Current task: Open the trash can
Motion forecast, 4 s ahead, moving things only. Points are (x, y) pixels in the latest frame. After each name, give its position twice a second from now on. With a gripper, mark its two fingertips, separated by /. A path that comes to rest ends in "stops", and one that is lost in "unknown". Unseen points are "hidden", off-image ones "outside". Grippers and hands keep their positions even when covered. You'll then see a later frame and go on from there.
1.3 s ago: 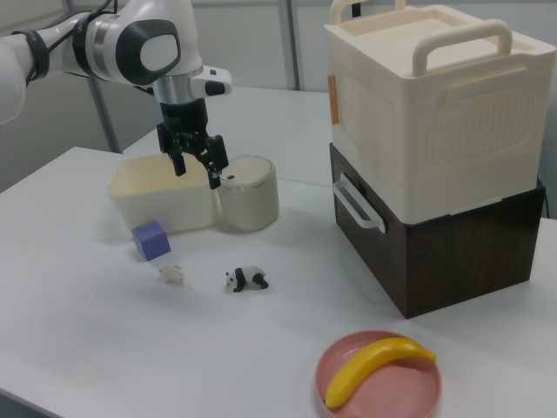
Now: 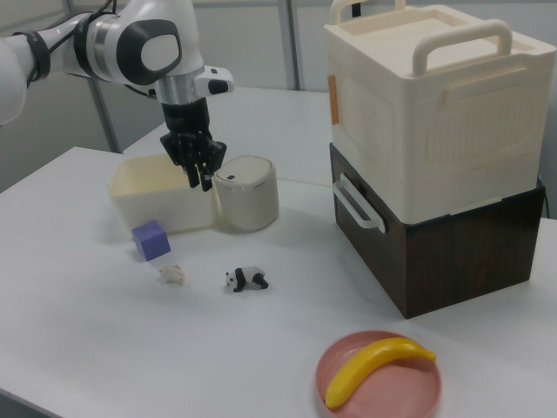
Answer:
gripper: (210, 189)/(195, 185) (231, 164)/(226, 162) (246, 171)/(241, 170) (240, 180)/(236, 179) (240, 179)/(236, 177) (241, 169)/(237, 167) (239, 172)/(234, 169) (232, 165)/(225, 161) (223, 169)/(192, 158)

